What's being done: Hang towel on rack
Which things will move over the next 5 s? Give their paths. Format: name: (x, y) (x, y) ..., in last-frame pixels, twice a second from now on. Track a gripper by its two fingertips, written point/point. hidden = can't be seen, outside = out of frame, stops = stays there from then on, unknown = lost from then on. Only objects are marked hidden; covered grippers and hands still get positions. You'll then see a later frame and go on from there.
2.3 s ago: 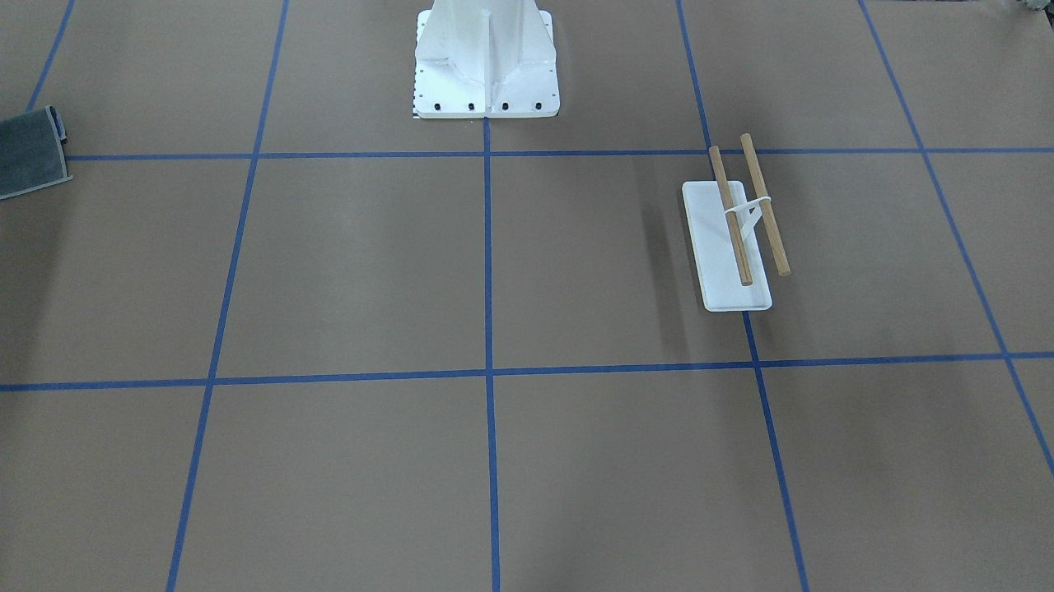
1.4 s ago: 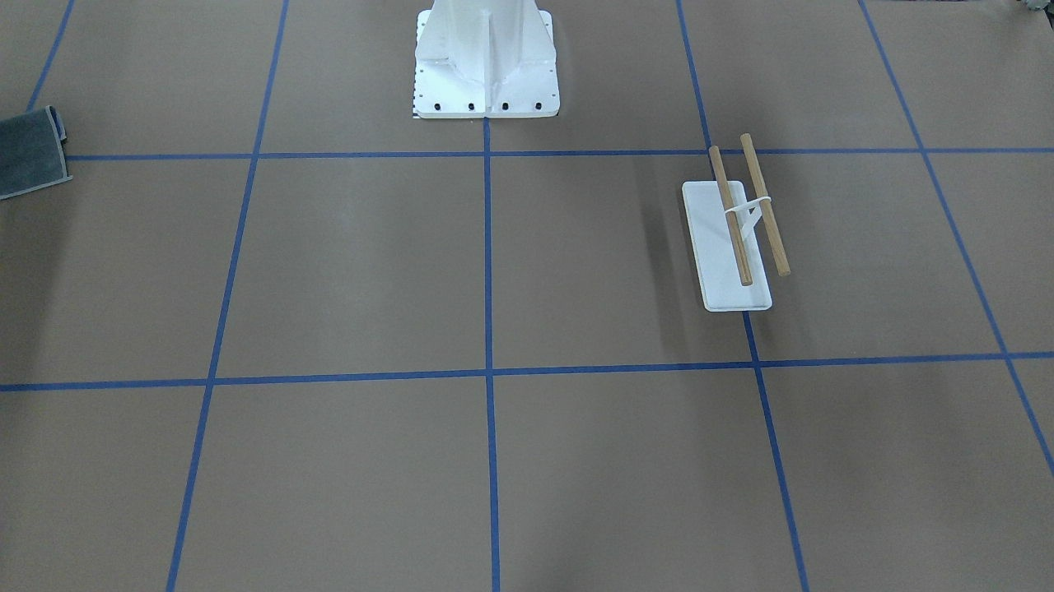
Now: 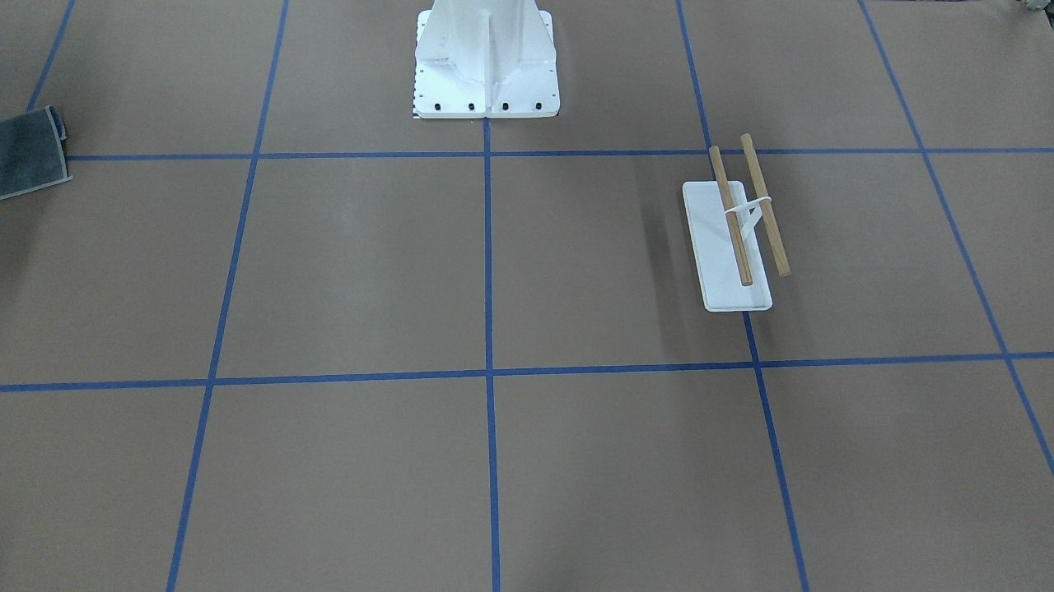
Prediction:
blue and gray towel: (20, 156) (20, 156) (20, 156) (20, 156) (20, 156) (20, 156) (20, 156) (20, 156) (20, 156) (19, 159) (16, 178)

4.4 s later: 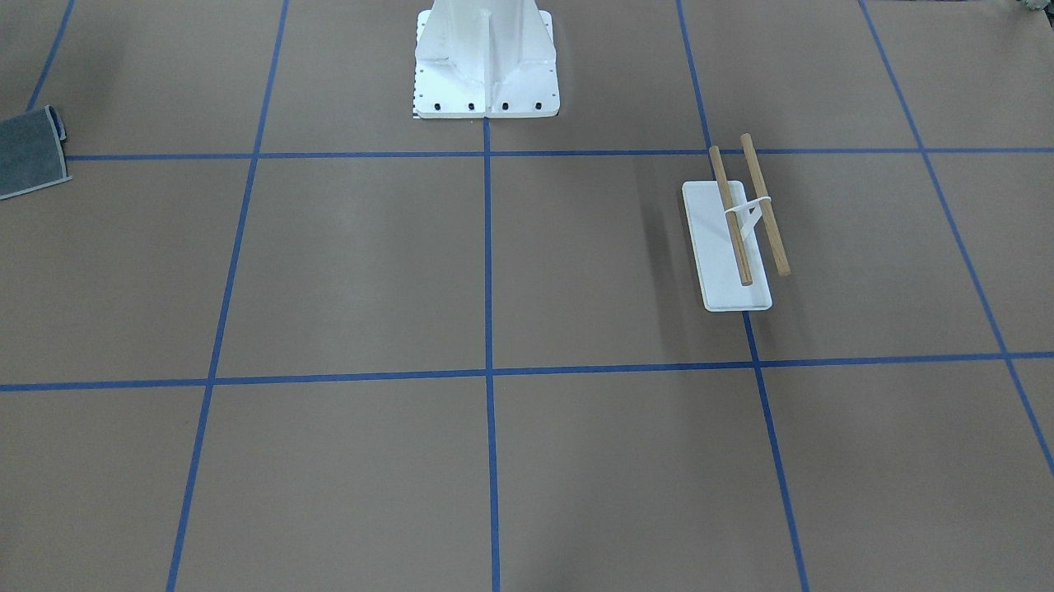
blue and gray towel: (20, 156) (16, 176) (13, 195) (26, 260) (47, 342) (122, 377) (270, 349) (351, 323) (431, 298) (501, 276) (506, 275)
robot's left gripper: outside outside outside outside outside outside (1032, 294)/(958, 254) (829, 303)/(770, 245) (704, 295)/(655, 233) (614, 286)/(576, 230) (571, 264)/(541, 209)
robot's right gripper: outside outside outside outside outside (67, 330)/(66, 330) (250, 304)/(249, 305) (380, 277)/(379, 277) (465, 249)/(464, 249) (501, 230)/(501, 230) (508, 226)/(507, 226)

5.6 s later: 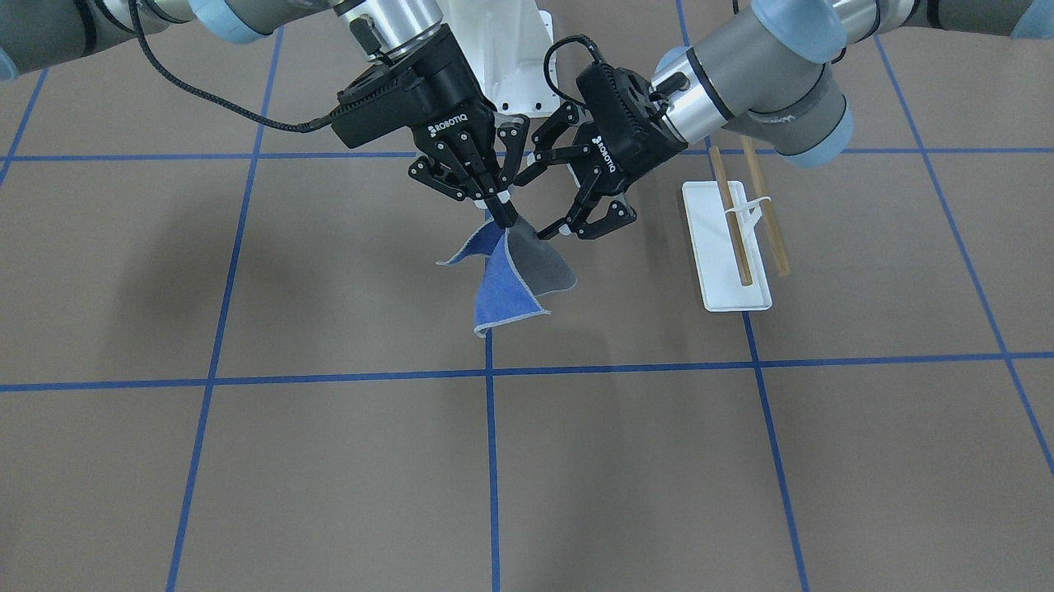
blue and gray towel: (512, 273) (515, 270) (519, 266) (517, 260) (516, 253) (520, 254) (532, 256) (564, 252) (640, 244) (702, 234) (744, 219)
robot's left gripper: (540, 237)/(516, 186) (531, 227)/(513, 187) (530, 224)/(512, 187) (523, 214)/(516, 198) (520, 206)/(519, 206) (522, 208)/(522, 207) (534, 211)/(534, 210) (574, 212)/(574, 211) (654, 211)/(653, 211) (735, 195)/(735, 195) (795, 187)/(794, 187)
robot's right gripper: (511, 224)/(510, 224) (516, 219)/(516, 219) (520, 216)/(519, 216) (520, 216)/(519, 216) (523, 213)/(518, 215) (540, 201)/(485, 220) (494, 219)/(420, 242) (378, 272)/(301, 291) (246, 346)/(162, 366) (121, 393)/(31, 419) (46, 405)/outside

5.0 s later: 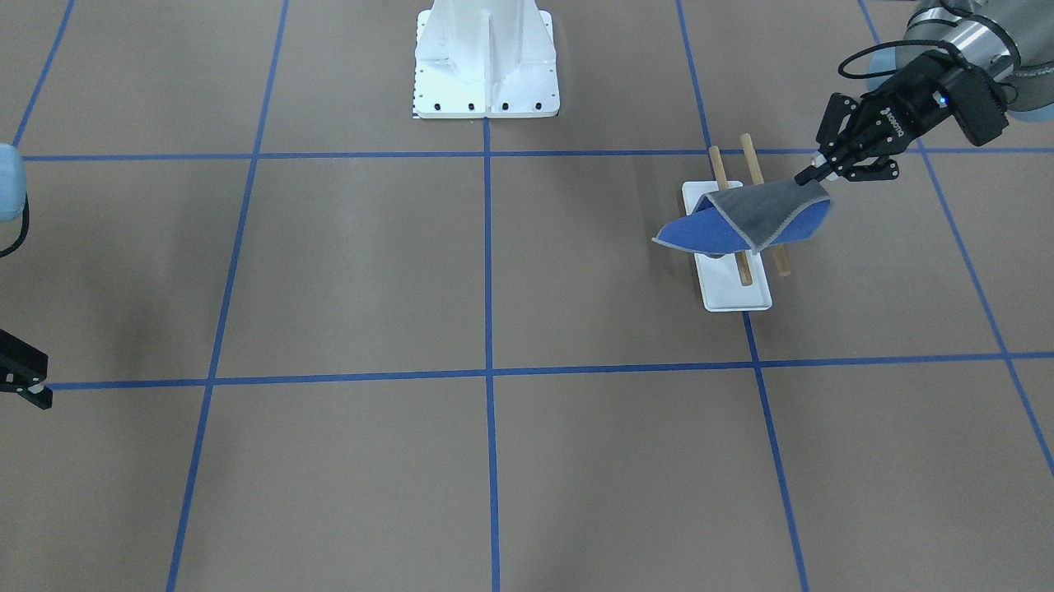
blue and gray towel: (744, 219) (755, 220) (765, 221) (766, 223) (754, 226) stops
robot's left gripper: (795, 187)/(794, 187) (827, 203)/(827, 202) (840, 223)/(840, 223) (851, 238)/(835, 220) (902, 252)/(863, 213) (981, 265)/(934, 229) outside/(1008, 249) outside outside outside outside
robot's right gripper: (46, 405)/outside (8, 412)/outside outside outside outside outside outside outside outside outside outside

